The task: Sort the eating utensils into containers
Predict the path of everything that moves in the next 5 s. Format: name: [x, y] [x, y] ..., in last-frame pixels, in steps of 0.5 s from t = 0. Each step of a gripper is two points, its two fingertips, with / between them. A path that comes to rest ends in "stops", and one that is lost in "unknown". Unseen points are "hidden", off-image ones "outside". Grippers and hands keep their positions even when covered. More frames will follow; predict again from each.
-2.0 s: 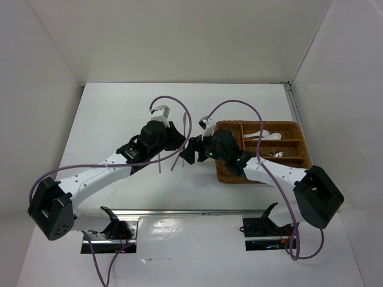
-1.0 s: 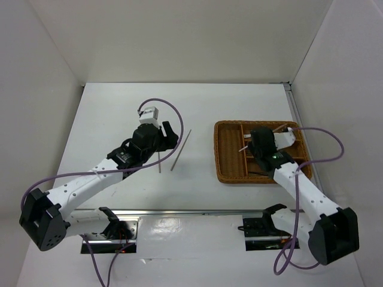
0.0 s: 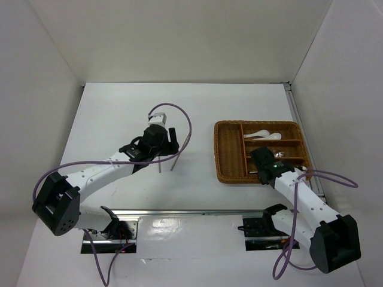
metal chopstick: [181, 150] [181, 150] [181, 150] [181, 150] [183, 150] [203, 150] [222, 148] [228, 149] [230, 155] stops
robot's left gripper: [163, 146]/[178, 145] [168, 153]/[181, 155] [175, 151]/[183, 153] [178, 152]/[181, 152] [182, 151]/[183, 152] [207, 143]/[208, 143] [221, 148]/[221, 148] [225, 148]/[229, 146] [212, 137]/[225, 136] [156, 149]/[169, 147] [152, 156]/[161, 155]
robot's right gripper: [268, 171]/[268, 173] [262, 152]/[267, 166] [251, 141]/[260, 153] [250, 140]/[261, 152] [253, 137]/[264, 150] [256, 141]/[266, 155] [260, 141]/[271, 157] [261, 141]/[271, 157] [255, 139]/[267, 153] [236, 137]/[250, 145] [226, 139]/[240, 144]

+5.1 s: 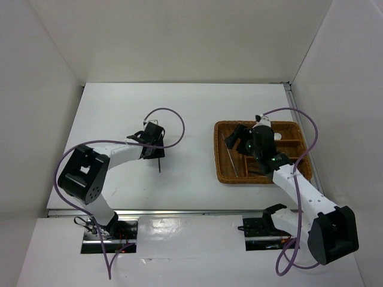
metal chopstick: [159, 151] [159, 150] [160, 149] [175, 144] [188, 141] [201, 137] [226, 123] [235, 128] [231, 138] [227, 143] [227, 143]
robot's left gripper: [152, 155]/[161, 154] [158, 149]/[163, 148] [160, 148]/[161, 148] [176, 135]/[176, 135] [189, 140]/[190, 140] [193, 140]/[195, 140] [159, 136]/[174, 134] [152, 145]/[167, 143] [149, 147]/[166, 145] [151, 146]/[170, 144] [154, 146]/[173, 145]
robot's right gripper: [226, 139]/[240, 145] [224, 140]/[239, 145] [215, 138]/[229, 139] [188, 156]/[200, 150] [183, 157]/[195, 151] [191, 153]/[192, 153] [228, 130]/[229, 130] [231, 142]/[232, 142] [226, 149]/[233, 150] [223, 136]/[242, 139] [226, 137]/[237, 139]

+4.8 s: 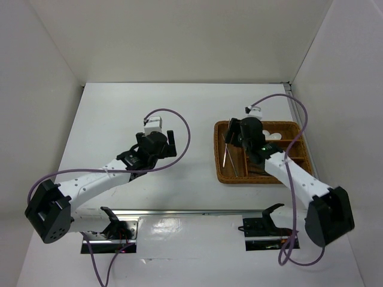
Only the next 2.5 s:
metal chopstick: [227, 143] [227, 143] [227, 144] [228, 147] [230, 152] [231, 153]
robot's right gripper: [226, 134]/[240, 137] [225, 134]/[232, 136] [229, 137]/[229, 137] [230, 137]/[230, 137] [226, 144]/[234, 145] [224, 125]/[242, 128]

